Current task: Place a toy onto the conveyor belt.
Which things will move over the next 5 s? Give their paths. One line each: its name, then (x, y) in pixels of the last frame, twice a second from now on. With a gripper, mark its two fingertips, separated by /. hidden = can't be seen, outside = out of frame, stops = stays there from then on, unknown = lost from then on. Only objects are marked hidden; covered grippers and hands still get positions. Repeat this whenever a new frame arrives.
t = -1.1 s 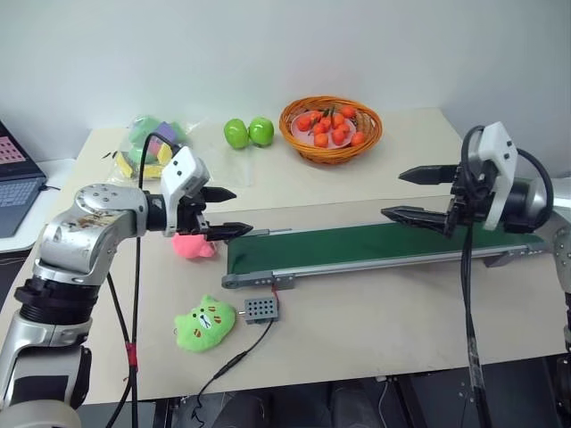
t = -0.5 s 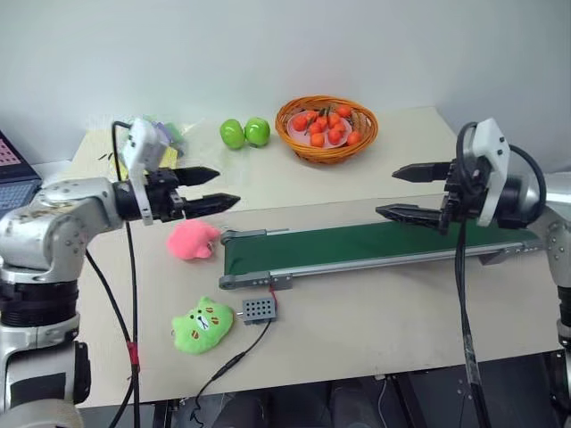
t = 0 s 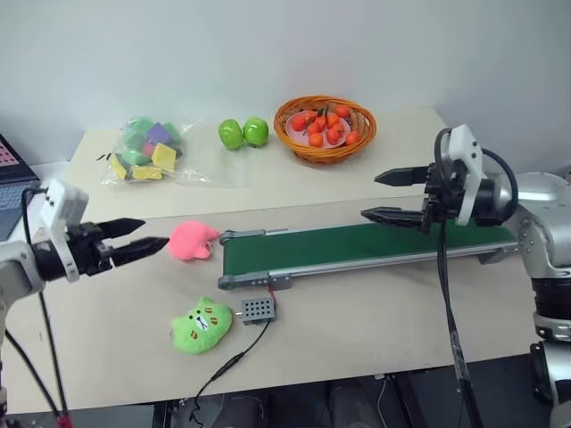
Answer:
green plush toy: (203, 325) (203, 325) (202, 324) (194, 321) (153, 308) (205, 260) (248, 226) (255, 247) (248, 252) (286, 246) (332, 239)
left gripper: (170, 239)/(146, 222) (185, 300)/(162, 271) (197, 340)/(177, 308) (191, 343)/(180, 323) (144, 328)/(137, 319) (191, 273)/(187, 263) (230, 232)/(230, 221) (239, 247)/(240, 236) (232, 254)/(235, 239) (236, 255)/(240, 223) (247, 245)/(244, 206)
right gripper: (360, 213)/(374, 179) (356, 216)/(368, 183) (357, 218)/(370, 185) (369, 216)/(385, 182) (369, 218)/(385, 185) (366, 221)/(382, 188) (366, 223)/(382, 190) (375, 223)/(393, 189) (375, 222)/(395, 189) (379, 223)/(399, 190) (385, 225)/(403, 191)

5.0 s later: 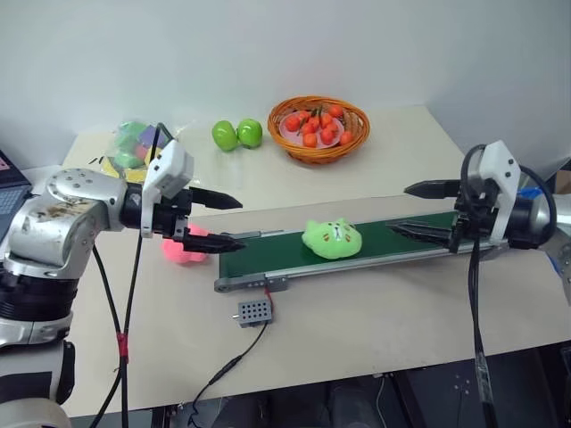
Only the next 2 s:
green plush toy: (332, 239) (382, 233) (431, 227) (479, 220) hidden
left gripper: (247, 245)/(244, 206) (256, 218)/(245, 180) (266, 201)/(250, 161) (272, 192)/(255, 153) (274, 189)/(257, 150)
right gripper: (385, 225)/(403, 191) (387, 219)/(403, 182) (387, 211)/(406, 177) stops

